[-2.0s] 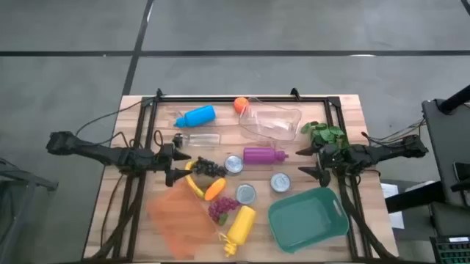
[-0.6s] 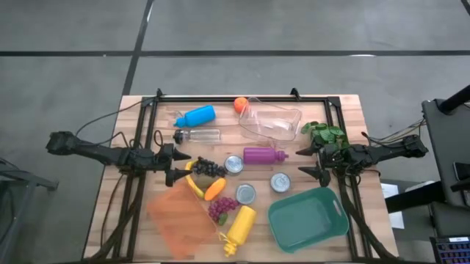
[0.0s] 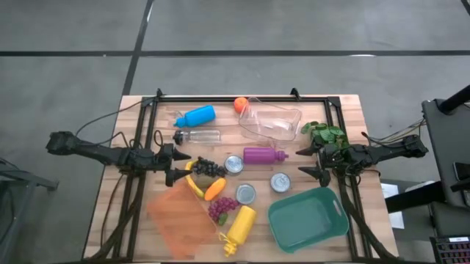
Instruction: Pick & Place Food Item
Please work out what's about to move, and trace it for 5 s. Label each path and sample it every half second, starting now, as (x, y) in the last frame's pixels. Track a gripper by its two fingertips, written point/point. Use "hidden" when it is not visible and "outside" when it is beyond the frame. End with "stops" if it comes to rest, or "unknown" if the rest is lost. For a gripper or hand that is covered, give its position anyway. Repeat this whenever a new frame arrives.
robot's right gripper: (299, 168)/(296, 154) (299, 168)/(296, 154) (302, 166)/(298, 152) (303, 160)/(301, 145) (296, 155)/(298, 139) (290, 160)/(293, 144) (286, 168)/(288, 153) (282, 170)/(282, 154) (280, 168)/(280, 153) (277, 164)/(278, 150) (273, 164)/(275, 150)

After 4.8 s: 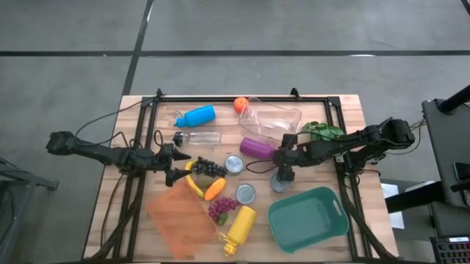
purple bottle: (260, 150) (259, 152) (259, 152) (259, 152) (259, 152) (260, 151) (264, 149) (269, 145) (274, 142) (277, 140) (280, 138)
robot's right gripper: (275, 164)/(277, 150) (272, 165)/(274, 151) (272, 164)/(274, 150) (272, 162)/(274, 152) (272, 162)/(273, 152) (272, 161)/(274, 151) (279, 160)/(281, 150) (287, 156)/(288, 146) (304, 155)/(306, 145) (310, 161)/(311, 151) (303, 152)/(306, 142)

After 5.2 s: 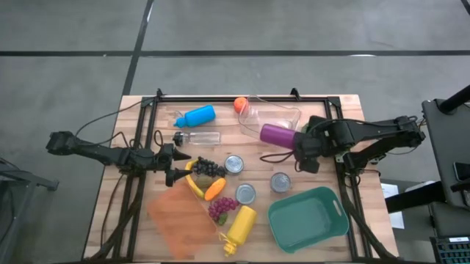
purple bottle: (281, 137) (279, 131) (278, 139) (285, 151) (295, 156) (301, 161) (306, 163) (300, 160) (293, 158) (290, 157) (285, 153)
robot's right gripper: (301, 149)/(304, 139) (299, 143)/(301, 132) (299, 147)/(300, 136) (305, 159)/(305, 147) (315, 164)/(315, 153) (323, 170)/(323, 159) (326, 172)/(327, 161) (307, 151)/(308, 141) (309, 151)/(306, 144) (311, 155)/(307, 147) (304, 154)/(301, 144)

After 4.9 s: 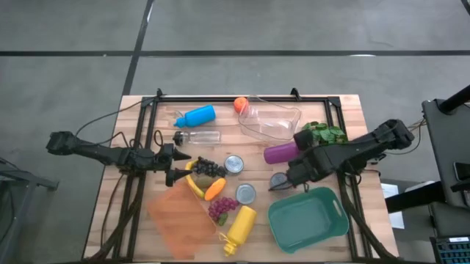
purple bottle: (285, 153) (286, 154) (293, 156) (303, 163) (299, 150) (292, 132) (285, 113) (285, 114) (295, 118) (295, 124) (295, 125)
robot's right gripper: (305, 154)/(302, 145) (306, 156)/(302, 146) (314, 159)/(312, 149) (325, 170)/(323, 159) (321, 163)/(322, 152) (309, 151)/(315, 143) (291, 133)/(298, 128) (294, 132)/(300, 126) (303, 135)/(310, 131) (302, 140)/(308, 135) (304, 137)/(311, 132)

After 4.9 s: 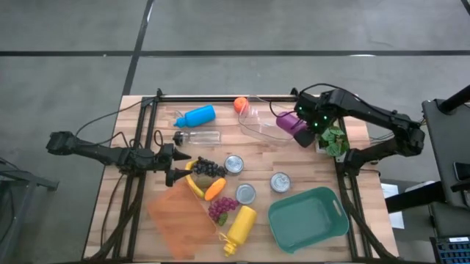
purple bottle: (295, 125) (295, 122) (296, 119) (295, 116) (288, 114) (281, 113) (270, 109) (265, 111) (263, 110) (260, 110) (259, 108)
robot's right gripper: (304, 140)/(310, 134) (307, 137)/(313, 130) (307, 128)/(313, 121) (308, 129)/(313, 121) (307, 127)/(312, 120) (296, 124)/(301, 117) (283, 119)/(287, 111) (278, 120)/(282, 113) (274, 120)/(278, 112) (273, 120)/(277, 113) (270, 118)/(274, 111)

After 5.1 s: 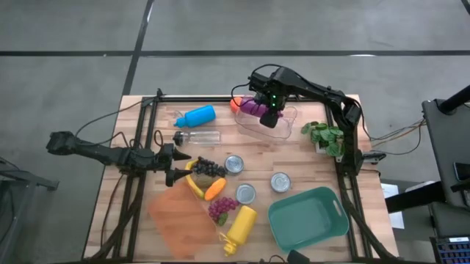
purple bottle: (258, 108) (264, 111) (266, 112) (272, 116) (277, 118) (281, 119) stops
robot's right gripper: (271, 119)/(275, 111) (277, 121)/(281, 113) (279, 122)/(283, 115) (284, 125)/(288, 118) (291, 129)/(296, 121) (292, 129)/(297, 120) (292, 129)/(297, 121) (292, 129)/(298, 119) (291, 130)/(297, 120) (292, 127)/(298, 118) (290, 116)/(297, 107)

